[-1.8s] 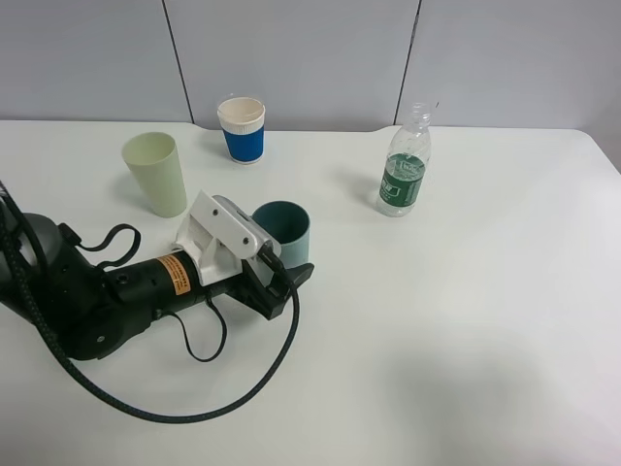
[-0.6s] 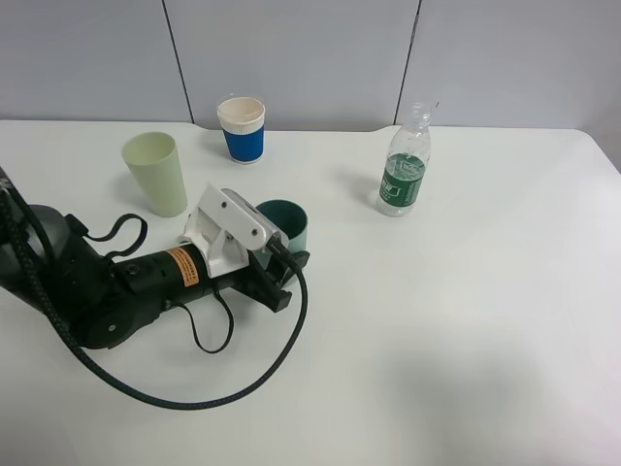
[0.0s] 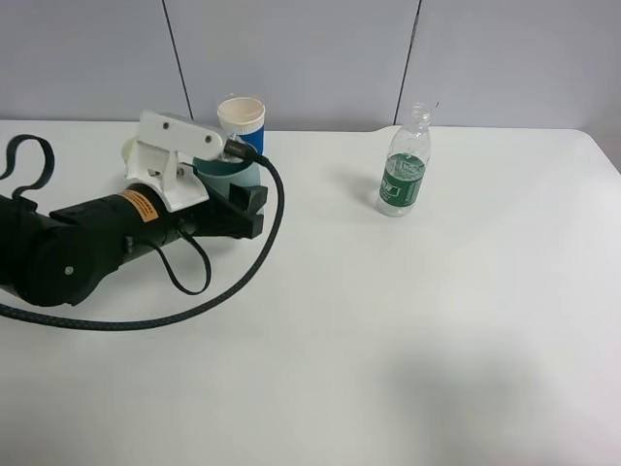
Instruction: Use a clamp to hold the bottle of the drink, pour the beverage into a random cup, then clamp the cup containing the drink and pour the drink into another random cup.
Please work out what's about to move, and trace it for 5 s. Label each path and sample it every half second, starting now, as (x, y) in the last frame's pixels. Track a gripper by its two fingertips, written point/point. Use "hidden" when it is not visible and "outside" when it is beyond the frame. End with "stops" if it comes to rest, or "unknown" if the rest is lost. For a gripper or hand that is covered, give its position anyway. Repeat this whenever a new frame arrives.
teal cup: (229, 185) (196, 162) (152, 120) (142, 57) (144, 62) (157, 69) (184, 74) (194, 78) (191, 74) (195, 66) (185, 59)
black robot gripper: (267, 191)/(210, 169) (237, 159)/(179, 145) (195, 115)/(136, 104) (183, 49)/(125, 44) (180, 46)/(126, 49) (193, 58)/(140, 55) (219, 70)/(170, 57) (229, 84)/(184, 58) (224, 88)/(181, 51) (229, 85)/(185, 40) (223, 85)/(183, 24)

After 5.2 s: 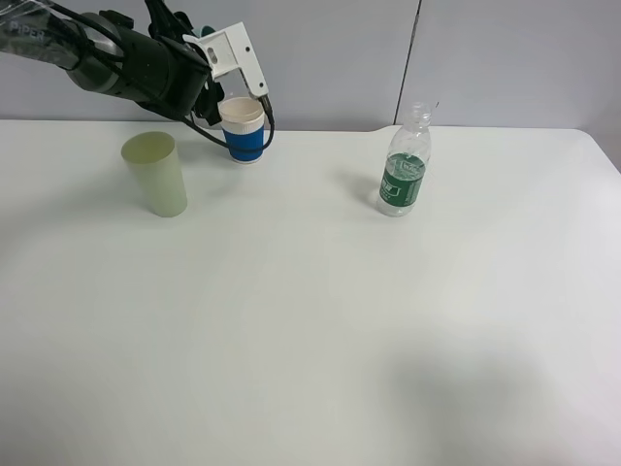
teal cup: (183, 57) (183, 54) (184, 50) (184, 47) (184, 44) (185, 41) (186, 38) (193, 30) (201, 26) (199, 33) (180, 43)
black robot gripper: (220, 84)/(184, 22) (218, 83)/(186, 19) (216, 81)/(189, 16) (214, 78)/(192, 12) (211, 75)/(195, 9) (208, 72)/(199, 7) (205, 68)/(205, 4) (206, 59)/(215, 1) (211, 54)/(224, 1) (213, 59)/(210, 10) (207, 68)/(172, 24)

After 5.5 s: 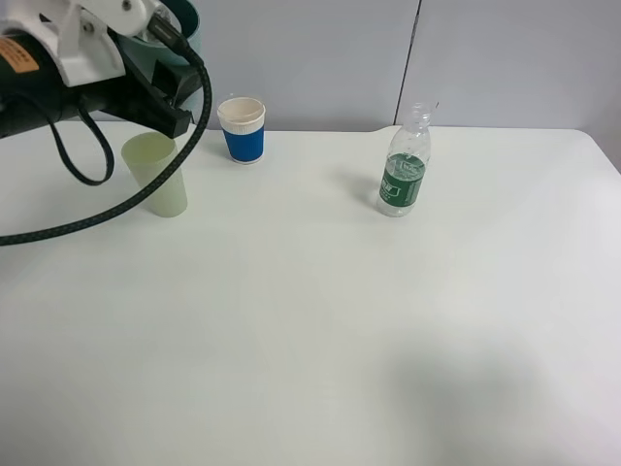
teal cup: (161, 52) (173, 109) (185, 166) (202, 201) (225, 206) (242, 229) (246, 236) stops
black robot gripper: (202, 76)/(136, 39) (212, 126)/(147, 92) (223, 177)/(158, 145) (238, 211)/(177, 178) (257, 216)/(203, 186) (271, 239)/(220, 208) (277, 246)/(221, 212) (282, 249)/(218, 210) (257, 222)/(187, 180) (195, 162)/(113, 128) (114, 131)/(13, 78)

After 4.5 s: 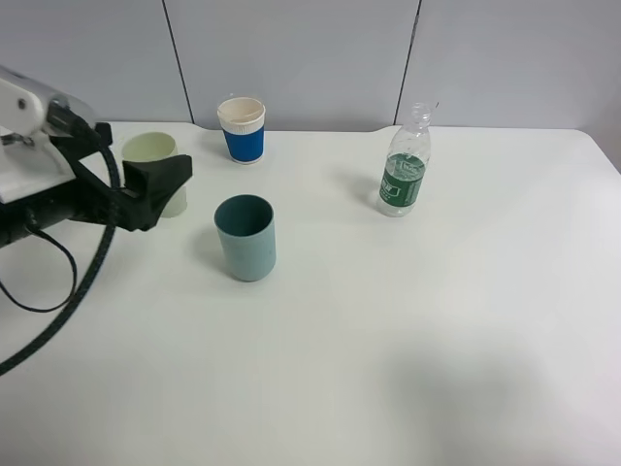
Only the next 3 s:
black robot gripper: (192, 159)/(109, 126) (111, 129)/(9, 76) outside outside outside outside outside

